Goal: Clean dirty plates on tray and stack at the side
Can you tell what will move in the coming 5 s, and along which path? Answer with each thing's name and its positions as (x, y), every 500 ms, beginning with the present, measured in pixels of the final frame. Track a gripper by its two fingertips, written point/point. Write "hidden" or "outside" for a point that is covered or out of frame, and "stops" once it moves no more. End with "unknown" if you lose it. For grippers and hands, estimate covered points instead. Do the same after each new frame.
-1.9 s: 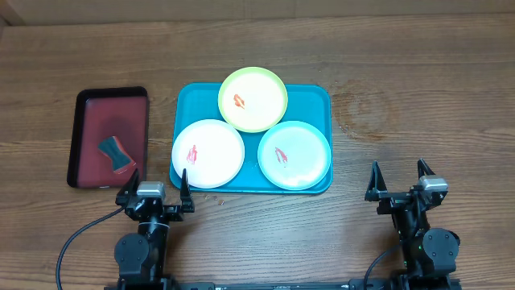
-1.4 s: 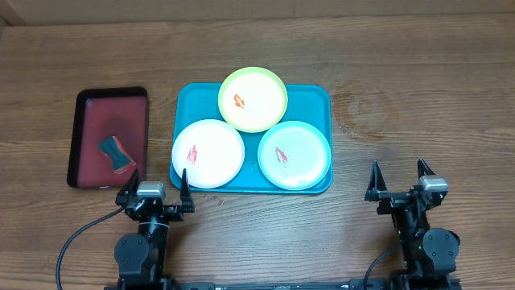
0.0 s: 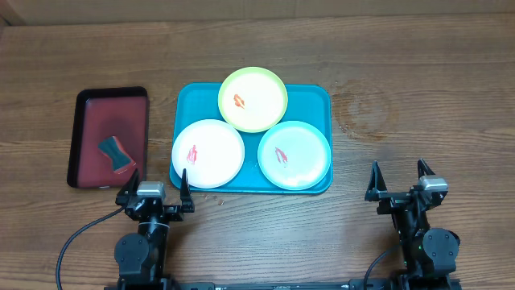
robot's left gripper: (139, 170)/(182, 170) (139, 170)/(183, 170) (139, 170)/(183, 170) (140, 156)/(188, 164) (114, 131)/(169, 135) (139, 103)/(181, 98) (97, 115)/(133, 92) (101, 147)/(128, 120) (105, 157)/(126, 137) (109, 169)/(132, 148) (128, 166)/(132, 162)

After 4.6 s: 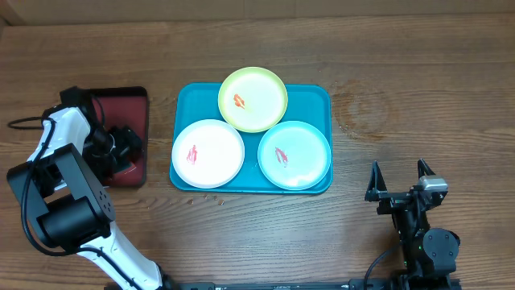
green and pink sponge: (117, 155) (117, 155) (117, 155) (101, 140) (91, 125) (97, 124) (102, 123) (92, 124) (193, 139) (217, 160) (218, 159)
robot's left gripper: (112, 176)/(139, 151) (129, 163)/(130, 162) (109, 160)/(129, 143) (108, 150)/(108, 150) (83, 110)/(83, 110) (98, 131)/(99, 131) (99, 119)/(99, 119) (89, 116)/(89, 116) (198, 130)/(198, 130) (220, 157)/(221, 157) (171, 118)/(206, 106)

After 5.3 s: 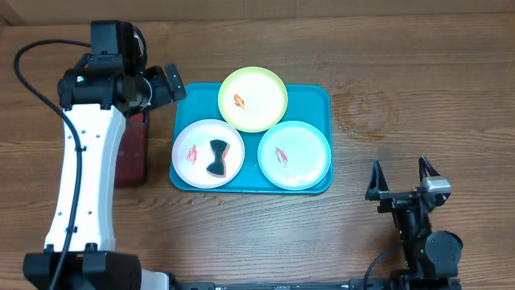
robot's left gripper: (139, 103)/(179, 86) (141, 107)/(181, 91) (141, 109)/(181, 92) (141, 109)/(181, 93) (142, 113)/(181, 96) (142, 113)/(181, 96) (142, 113)/(182, 97) (182, 133)/(199, 126) (201, 147)/(215, 143) (212, 155)/(224, 151) (205, 152)/(205, 152)
robot's right gripper: (376, 160)/(419, 157) (420, 174)/(486, 158) (357, 93)/(385, 71) (282, 95)/(318, 94) (245, 133)/(258, 132) (236, 148)/(250, 147) (239, 158)/(246, 158) stops

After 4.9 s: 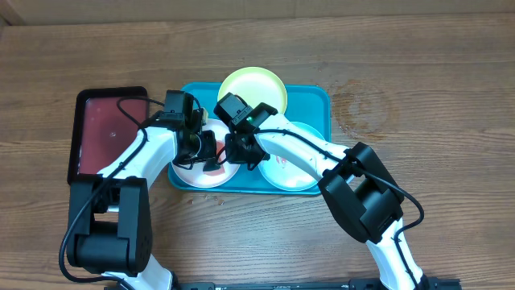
green and pink sponge: (215, 158) (181, 148) (200, 138) (196, 150) (193, 155) (198, 155) (193, 144) (202, 145) (193, 150) (162, 143) (115, 127)
white plate: (207, 153) (205, 153) (205, 153) (205, 153) (205, 154) (204, 155) (204, 155) (203, 155) (203, 154) (198, 148) (190, 137)
robot's left gripper: (209, 153)/(209, 153) (176, 138)/(176, 138) (199, 125)/(199, 125) (194, 143)/(194, 143) (172, 145)/(173, 145) (210, 160)/(210, 160) (178, 139)/(178, 139) (207, 138)/(207, 138) (195, 141)/(196, 140) (167, 134)/(167, 134) (106, 113)/(107, 113)
robot's right gripper: (242, 158)/(243, 158) (241, 159)/(242, 158) (241, 158)/(242, 158) (241, 158)/(242, 158) (239, 159)/(240, 159) (240, 159)/(241, 158) (240, 158)/(241, 158) (240, 158)/(241, 158) (240, 158)/(241, 158) (242, 158)/(242, 158) (228, 127)/(228, 127)

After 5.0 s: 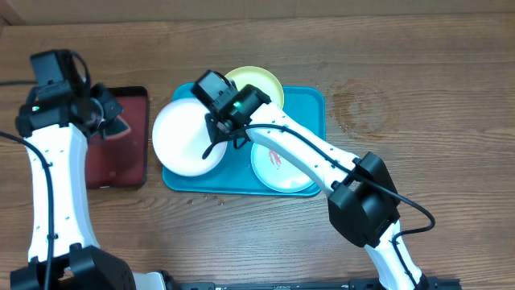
green and pink sponge: (115, 127) (100, 139) (93, 144) (94, 144) (95, 144) (96, 143) (97, 143) (97, 143) (101, 141) (103, 139) (105, 140)
white plate: (190, 137) (194, 104) (196, 92) (234, 86) (298, 74) (332, 76) (346, 86) (360, 97) (365, 101) stops
yellow plate: (249, 99) (249, 99) (249, 99) (249, 99) (249, 99) (249, 99) (249, 99) (249, 99) (249, 99) (248, 100) (234, 110)
robot's left gripper: (106, 113)/(107, 113) (94, 126)/(94, 126) (80, 134)/(80, 134) (81, 135)/(81, 135) (83, 134)/(83, 134) (84, 134)/(84, 133) (84, 134)/(84, 133) (84, 134)/(84, 133) (91, 129)/(91, 129) stops
robot's right gripper: (228, 127)/(228, 127) (232, 90)/(232, 90) (221, 74)/(221, 74) (229, 87)/(229, 87) (336, 70)/(336, 70) (385, 98)/(385, 98) (385, 112)/(401, 118) (382, 75)/(406, 86) (298, 59)/(319, 61) (274, 95)/(285, 95) (257, 115)/(268, 114)

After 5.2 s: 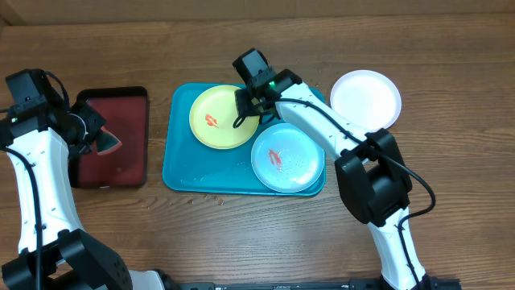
green and pink sponge: (107, 141) (107, 141) (108, 140) (108, 140) (109, 139) (111, 139) (157, 117) (194, 116) (209, 120) (199, 123) (190, 118)
yellow plate: (224, 117) (223, 117) (222, 118) (221, 118) (221, 118) (220, 118) (214, 119) (212, 122) stops
robot's left gripper: (96, 130)/(96, 130) (97, 130)/(97, 129) (96, 129)/(97, 129) (96, 129)/(96, 129) (96, 129)/(97, 129) (99, 128)/(99, 128) (153, 111)/(153, 111) (204, 104)/(204, 104) (210, 112)/(210, 112) (184, 120)/(184, 120) (203, 108)/(203, 108)
robot's right gripper: (243, 106)/(259, 103) (244, 86)/(262, 79) (241, 102)/(253, 97) (243, 103)/(252, 100) (241, 88)/(255, 84) (246, 105)/(251, 103) (247, 115)/(247, 115) (245, 120)/(248, 120) stops

